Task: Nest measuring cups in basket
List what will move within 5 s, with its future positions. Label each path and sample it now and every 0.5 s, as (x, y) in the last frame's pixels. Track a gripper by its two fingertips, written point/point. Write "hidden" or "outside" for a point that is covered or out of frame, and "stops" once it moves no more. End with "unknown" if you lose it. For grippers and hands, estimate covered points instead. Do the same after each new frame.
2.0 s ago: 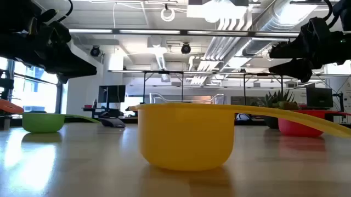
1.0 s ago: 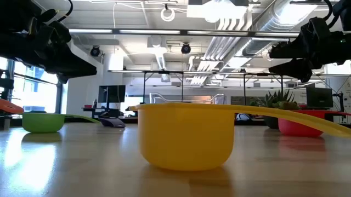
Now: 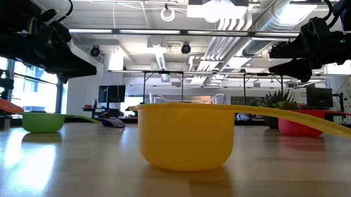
robot's left gripper: (97, 72)/(97, 70) (97, 72)/(97, 70) (97, 72)/(97, 70) (97, 72)/(97, 70) (97, 72)/(97, 70) (97, 72)/(97, 70) (97, 72)/(97, 69) (98, 69)/(98, 65) (99, 69)/(99, 65) (98, 72)/(99, 66) (97, 69)/(101, 58)

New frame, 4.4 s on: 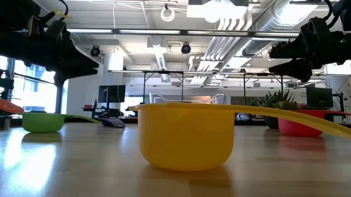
robot's left gripper: (98, 71)/(99, 66) (96, 72)/(101, 62) (101, 40)/(101, 27) (100, 20)/(100, 8) (91, 16)/(92, 3) outside (94, 1)/outside (55, 10)/outside outside outside outside

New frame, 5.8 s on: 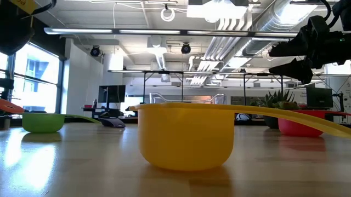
orange measuring cup: (8, 107) (7, 106) (7, 110) (29, 103) (64, 86) (78, 91) (83, 93) (86, 96) (86, 103) (83, 112) (81, 117)
robot's left gripper: outside outside outside (6, 94)/(6, 93) (67, 87)/(67, 87) (88, 90)/(88, 90) (97, 92)/(96, 91) (103, 93)/(102, 93) (105, 94)/(105, 94) (104, 108)/(103, 107) (103, 111)/(102, 111)
robot's right gripper: (267, 57)/(267, 72) (267, 57)/(267, 72) (267, 57)/(267, 72) (266, 50)/(266, 67) (266, 47)/(266, 66) (266, 40)/(265, 61) (265, 40)/(265, 63) (265, 40)/(265, 63) (265, 42)/(266, 65) (265, 45)/(266, 68) (264, 46)/(266, 69)

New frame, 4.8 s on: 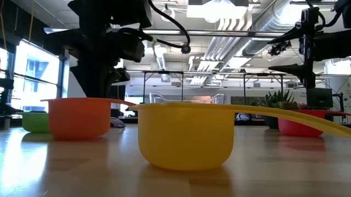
robot's left gripper: (101, 112)/(100, 111) (106, 111)/(102, 111) (115, 103)/(109, 101) (112, 83)/(107, 80) (124, 65)/(123, 62) (127, 65)/(129, 62) (126, 65)/(130, 62) (129, 66)/(133, 63) stops
robot's right gripper: (265, 46)/(266, 69) (265, 47)/(266, 70) (265, 47)/(266, 70) (267, 26)/(264, 50) (263, 12)/(262, 35) (259, 21)/(260, 42) (262, 21)/(261, 46) (272, 5)/(267, 33) (276, 21)/(275, 37) (281, 65)/(283, 70) (295, 101)/(292, 98)

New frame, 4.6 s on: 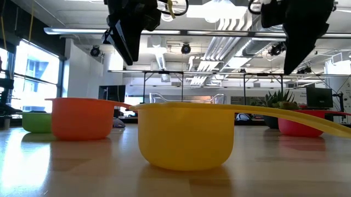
red measuring cup: (303, 123) (303, 123) (303, 123) (303, 123) (300, 118) (296, 112) (268, 88) (274, 80) (296, 91) (302, 106) (297, 107)
robot's left gripper: (131, 65)/(135, 62) (130, 64)/(134, 61) (130, 64)/(134, 61) (130, 64)/(134, 61) (130, 64)/(134, 61) (128, 64)/(132, 60) (127, 63)/(131, 59) (123, 60)/(126, 54) (134, 50)/(137, 37) (150, 34)/(153, 15) (151, 34)/(155, 14)
robot's right gripper: (286, 73)/(286, 77) (296, 107)/(293, 102) (308, 127)/(302, 117) (308, 126)/(304, 119) (307, 123)/(307, 122) (293, 110)/(293, 110) (267, 86)/(267, 86) (278, 76)/(278, 76) (307, 91)/(306, 91) (312, 103)/(311, 103) (307, 104)/(307, 104)

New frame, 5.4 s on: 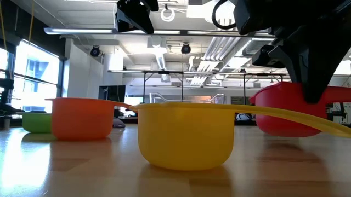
red measuring cup: (293, 108) (287, 120) (284, 125) stops
robot's left gripper: (151, 34)/(155, 14) (151, 34)/(155, 14) (152, 34)/(155, 15) (155, 37)/(154, 15) (186, 22)/(183, 5) outside (235, 25)/(236, 15) (255, 49)/(255, 48) (264, 76)/(259, 85) (264, 86)/(256, 99) (266, 100)/(257, 114)
robot's right gripper: (308, 104)/(308, 105) (303, 104)/(298, 106) (295, 94)/(290, 96) (262, 20)/(260, 25) outside outside outside outside stops

